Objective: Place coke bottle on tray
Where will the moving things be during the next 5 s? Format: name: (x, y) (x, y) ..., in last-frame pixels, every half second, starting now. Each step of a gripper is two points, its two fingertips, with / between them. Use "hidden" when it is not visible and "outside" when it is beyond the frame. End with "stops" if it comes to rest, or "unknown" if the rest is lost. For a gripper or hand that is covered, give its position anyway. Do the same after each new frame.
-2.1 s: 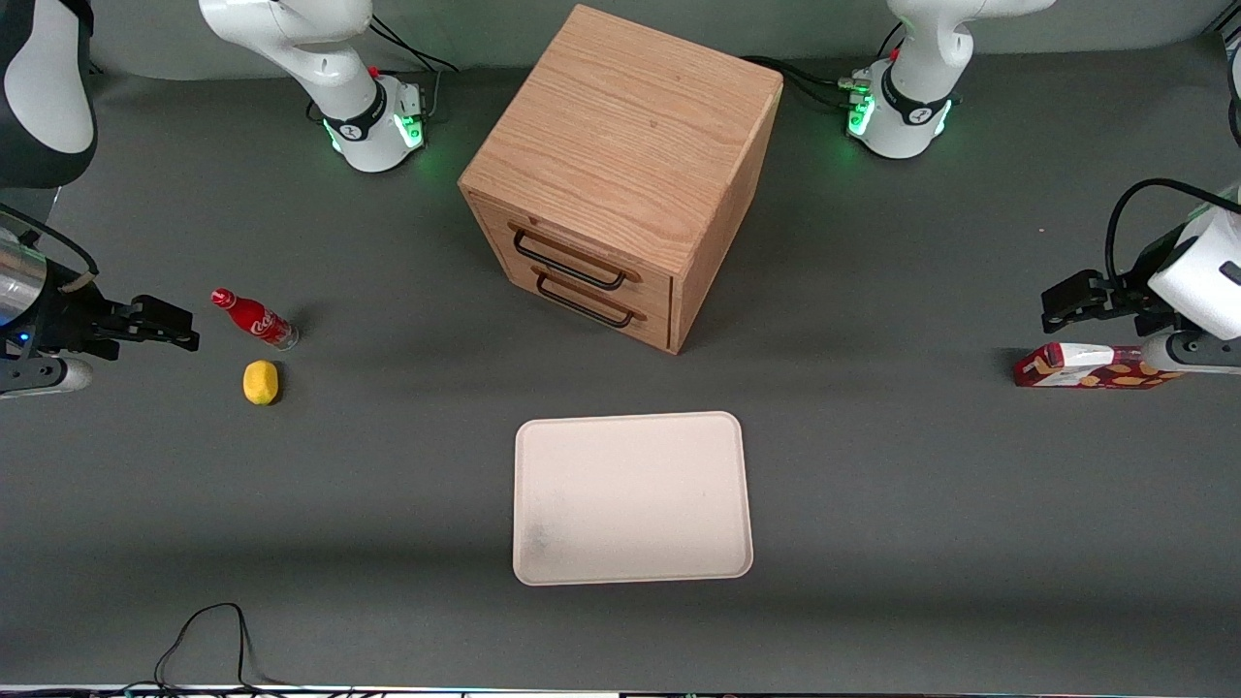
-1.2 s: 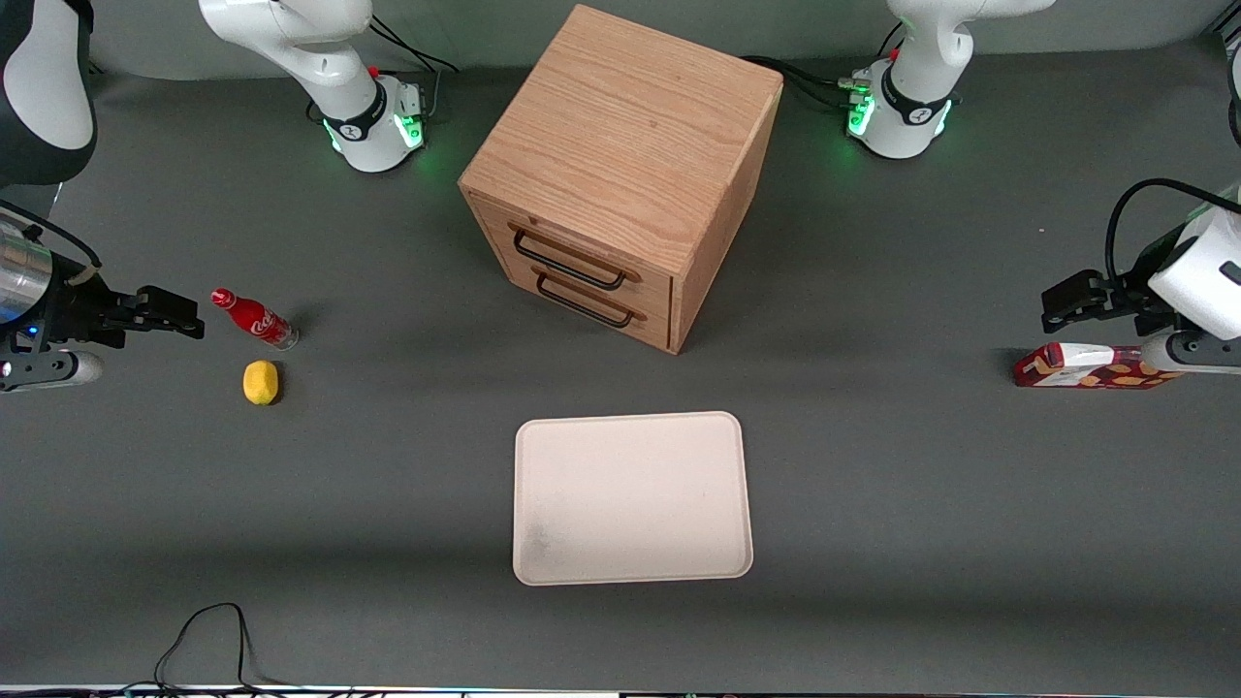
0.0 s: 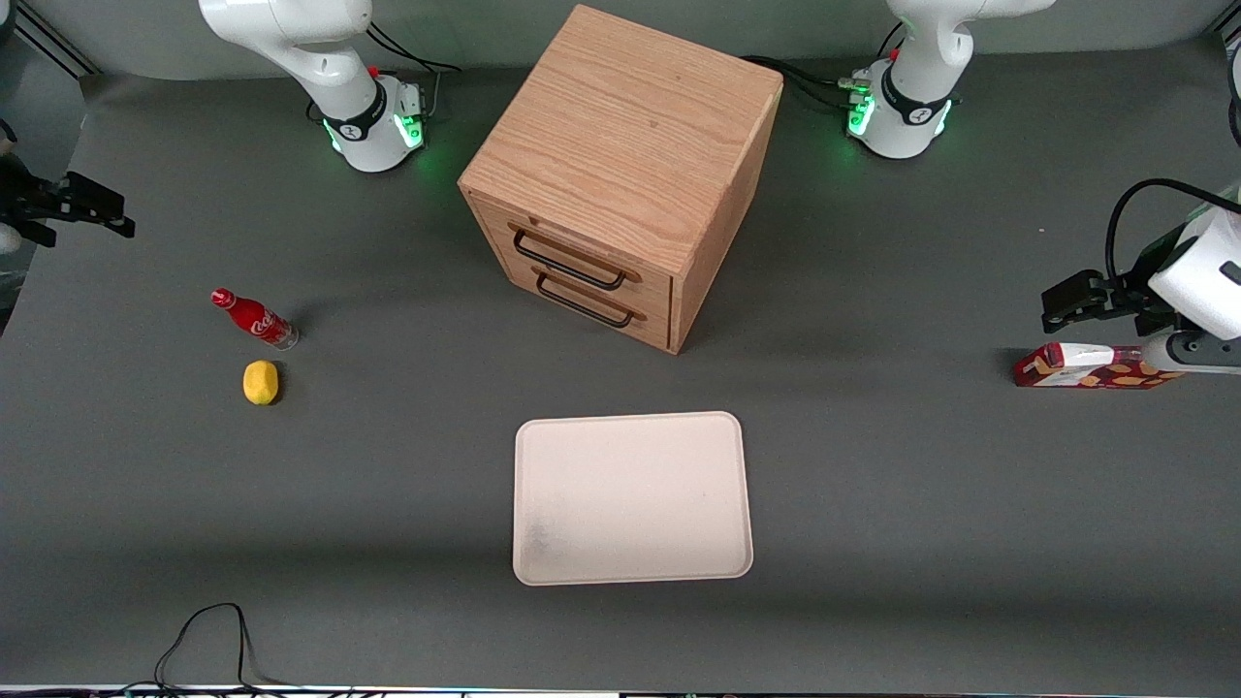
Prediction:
red coke bottle: (256, 320) (256, 320) (256, 320) (256, 320) (256, 320) (256, 320) (256, 320) (256, 320) (239, 318) (207, 339) (238, 387)
gripper: (58, 241)/(130, 232) (52, 241)/(121, 229) (115, 274)/(175, 264) (167, 302)/(222, 292) (182, 302)/(235, 294) (190, 303)/(241, 296) (204, 305)/(239, 300) (215, 305)/(232, 302) (204, 303)/(223, 301) (123, 324)/(147, 322) (166, 382)/(191, 380)

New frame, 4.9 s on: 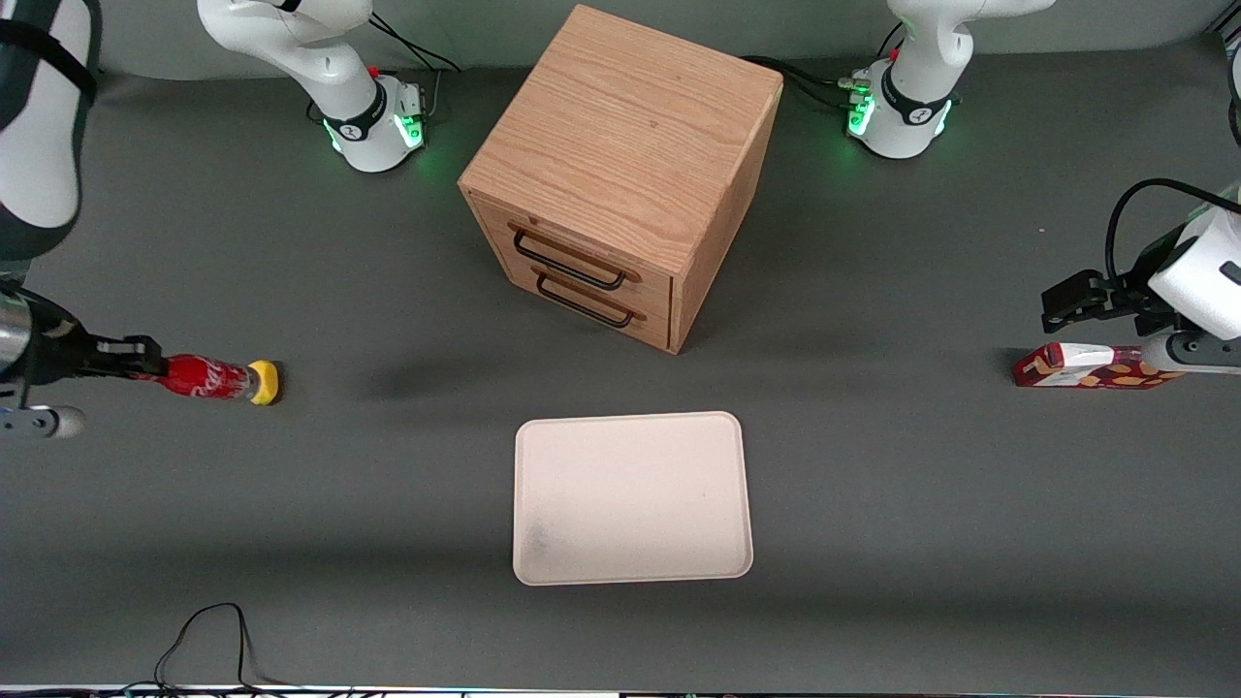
red coke bottle: (204, 378) (350, 417) (460, 486) (503, 511) (528, 526) (536, 529) stops
gripper: (140, 371)/(165, 369) (304, 418)/(327, 411) (420, 483)/(441, 474) (477, 509)/(496, 500) (496, 517)/(515, 507) (502, 521)/(521, 511) (490, 528)/(532, 506) (480, 531)/(537, 502) (445, 513)/(505, 486) (314, 434)/(378, 418) (167, 329)/(234, 324)

